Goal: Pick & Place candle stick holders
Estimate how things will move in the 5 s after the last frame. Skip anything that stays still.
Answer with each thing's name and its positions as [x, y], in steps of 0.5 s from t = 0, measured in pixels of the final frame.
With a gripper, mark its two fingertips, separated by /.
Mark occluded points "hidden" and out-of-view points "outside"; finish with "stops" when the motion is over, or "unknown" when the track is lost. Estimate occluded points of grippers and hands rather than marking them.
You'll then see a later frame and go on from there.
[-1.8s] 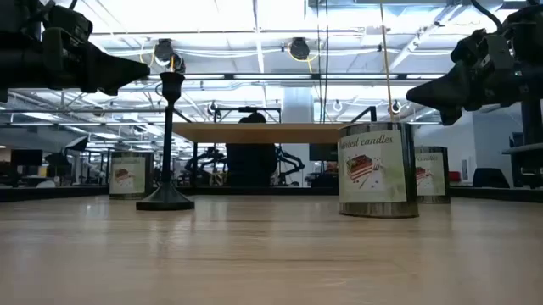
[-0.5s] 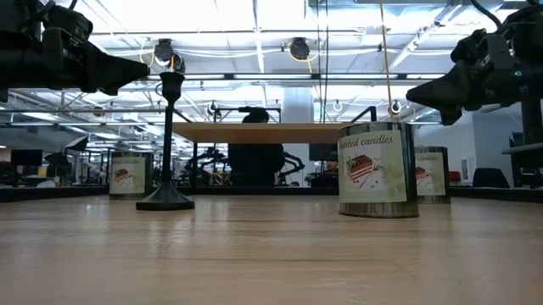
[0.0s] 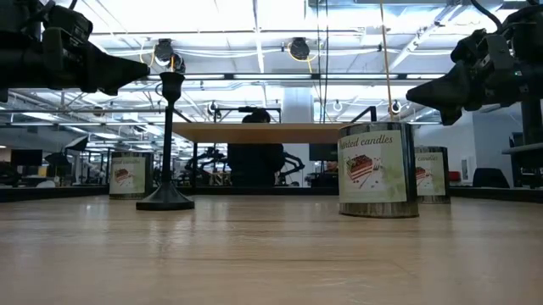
black candlestick holder: [168, 142] [168, 142] [168, 142] [168, 142] [168, 142] [168, 142] [168, 142] [168, 142] [168, 142] [171, 134] [196, 88]
robot's left gripper: [149, 69]/[146, 67] [149, 69]/[146, 67] [149, 69]/[146, 67] [149, 69]/[146, 67] [149, 69]/[146, 67] [150, 66]/[148, 62] [151, 73]/[148, 69] [154, 128]/[139, 120] [175, 125]/[157, 122] [185, 126]/[172, 126] [221, 36]/[220, 35]
robot's right gripper: [412, 98]/[411, 100] [412, 98]/[411, 100] [412, 98]/[411, 100] [412, 98]/[411, 100] [412, 98]/[411, 100] [412, 98]/[411, 100] [412, 98]/[411, 100] [411, 94]/[410, 96] [407, 75]/[407, 77] [406, 78]/[405, 79] [405, 83]/[405, 84]

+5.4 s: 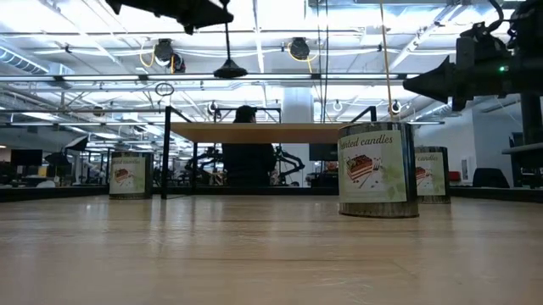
black candlestick holder: [227, 34] [222, 81] [217, 95] [212, 100] stops
robot's left gripper: [232, 19]/[232, 19] [227, 73]/[228, 73] [220, 89]/[220, 88] [217, 93]/[219, 92] [216, 97]/[220, 94] [210, 100]/[218, 97] [195, 82]/[202, 77] [148, 89]/[118, 69] [64, 117]/outside [1, 99]/outside outside
robot's right gripper: [405, 87]/[405, 88] [398, 78]/[399, 85] [395, 62]/[395, 72] [403, 56]/[396, 65] [457, 22]/[426, 41] outside outside [536, 0]/[475, 29] [490, 31]/[445, 49] [490, 45]/[445, 60] [490, 45]/[445, 59]

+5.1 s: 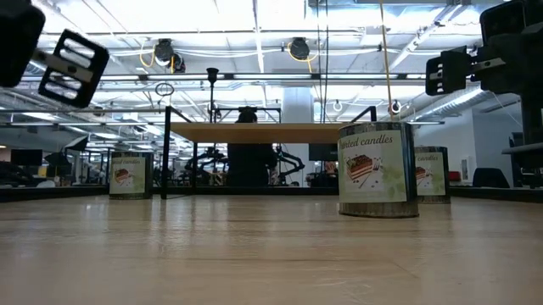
black candlestick holder: hidden hidden [264, 34] [272, 64] [268, 93] [266, 98] stops
robot's left gripper: outside outside outside [281, 61]/[282, 60] [273, 85]/[275, 84] [271, 88]/[275, 86] [270, 89]/[279, 85] [256, 67]/[267, 61] [266, 32]/[273, 21] [271, 26]/[277, 14] [271, 26]/[277, 14]
robot's right gripper: [490, 45]/[445, 59] [460, 50]/[426, 62] [428, 65]/[406, 75] [427, 68]/[405, 77] [427, 72]/[405, 82] [427, 71]/[405, 82] [503, 30]/[454, 52] outside/[524, 27] outside outside outside

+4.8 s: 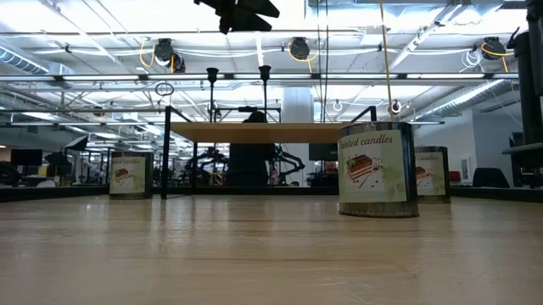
black candlestick holder: hidden hidden hidden [400, 20] [367, 50] [331, 81] [318, 98] stops
robot's left gripper: [271, 26]/[277, 14] [270, 28]/[276, 16] [269, 31]/[274, 21] outside outside outside outside [176, 45]/[178, 38] [135, 108]/[137, 111] [139, 143]/[136, 152] [134, 151]/[137, 156]
robot's right gripper: outside outside outside outside [308, 8]/[308, 8] [305, 82]/[305, 82] [307, 94]/[308, 94] [310, 104]/[313, 105] [316, 95]/[324, 98] [328, 81]/[334, 84] [325, 64]/[330, 69]

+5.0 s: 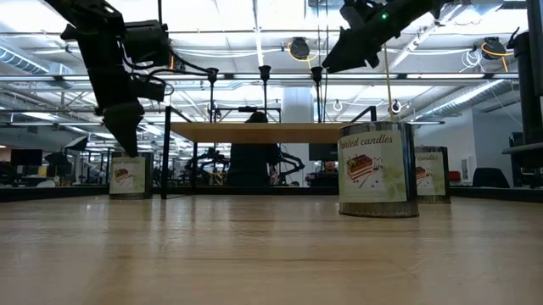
scented candle tin: [131, 175] [124, 175] [119, 150] [160, 108] [213, 69] [205, 106] stops
robot's left gripper: [134, 152]/[136, 156] [135, 156]/[136, 156] [129, 128]/[129, 128] [168, 75]/[168, 75] [219, 42]/[219, 42] [213, 80]/[213, 80] [213, 72]/[213, 72] [215, 69]/[216, 67] [217, 64]/[218, 62] stops
robot's right gripper: [325, 64]/[330, 69] [326, 63]/[329, 68] [326, 63]/[329, 68] [325, 62]/[328, 67] [324, 60]/[327, 65] [324, 60]/[327, 66] [328, 65]/[331, 70] [335, 42]/[328, 52] [376, 62]/[355, 80] [423, 105]/[390, 120] [392, 101]/[368, 110]

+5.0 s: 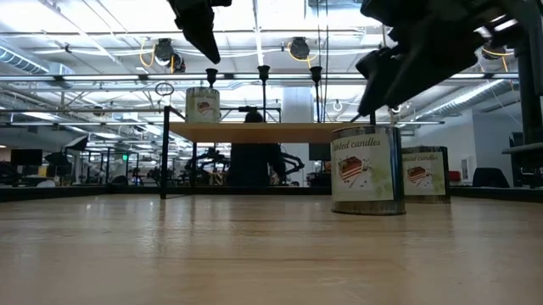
scented candle tin: [367, 170] [379, 170] [345, 133] [311, 96] [277, 59] [274, 70] [280, 97] [281, 104] [281, 104] [278, 104] [276, 103]
robot's left gripper: [218, 63]/[218, 61] [218, 63]/[218, 61] [218, 63]/[218, 61] [218, 63]/[218, 61] [218, 63]/[218, 61] [231, 55]/[233, 53] stops
robot's right gripper: [392, 101]/[368, 110] [413, 137]/[386, 142] [389, 140]/[383, 141] [342, 82]/[342, 82] [293, 38]/[293, 38] [279, 72]/[279, 72] [282, 82]/[281, 82] [277, 78]/[277, 78] [293, 73]/[293, 73] [306, 108]/[307, 108] [297, 107]/[298, 106]

